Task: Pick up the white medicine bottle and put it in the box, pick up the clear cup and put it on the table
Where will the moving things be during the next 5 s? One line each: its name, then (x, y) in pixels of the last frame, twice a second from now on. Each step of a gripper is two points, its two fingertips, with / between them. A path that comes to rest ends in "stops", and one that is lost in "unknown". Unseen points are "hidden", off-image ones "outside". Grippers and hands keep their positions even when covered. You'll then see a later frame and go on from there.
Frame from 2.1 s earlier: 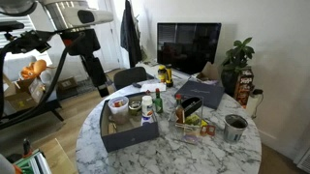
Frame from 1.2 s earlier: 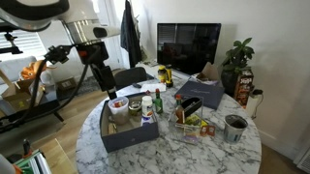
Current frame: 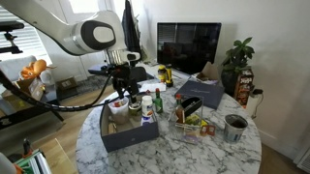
white medicine bottle: (147, 106) (147, 106) (147, 106) (147, 106) (147, 106) (147, 106) (146, 104) (137, 95) (127, 101) (131, 105) (136, 111)
gripper: (134, 103)/(123, 99) (143, 99)/(130, 97) (146, 99)/(133, 96) (148, 104)/(135, 100) (150, 106)/(138, 101) (151, 109)/(140, 105) (150, 108)/(143, 105) (139, 94)/(131, 92) (130, 103)/(122, 100) (133, 106)/(125, 104) (141, 113)/(133, 111)

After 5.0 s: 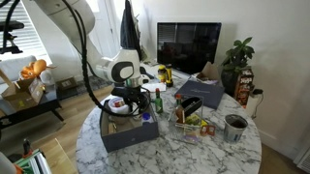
white medicine bottle: (136, 111) (139, 114) (133, 109) (133, 109) (138, 113) (142, 117) stops
gripper: (141, 113)/(133, 111) (147, 117)/(139, 115) (135, 111)/(126, 109) (139, 111)/(130, 109) (143, 119)/(135, 117) (146, 121)/(138, 119) (149, 119)/(139, 117) (148, 99)/(135, 96) (135, 95)/(122, 92) (128, 104)/(117, 98) (129, 109)/(123, 105)

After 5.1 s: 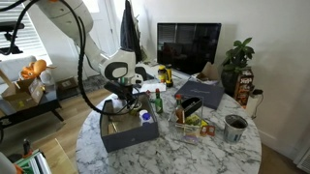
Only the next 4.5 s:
clear plastic cup: (120, 108) (120, 104) (128, 83) (138, 73) (147, 76) (157, 85) (153, 97) (156, 99) (160, 103) (163, 108)
gripper: (129, 108)/(124, 106) (127, 106)/(126, 106) (136, 81)/(136, 81) (144, 71)/(143, 71) (153, 75)/(153, 75) (165, 84)/(165, 84) (159, 97)/(159, 96) (163, 94)/(163, 94) (166, 100)/(166, 100) (168, 106)/(167, 105)

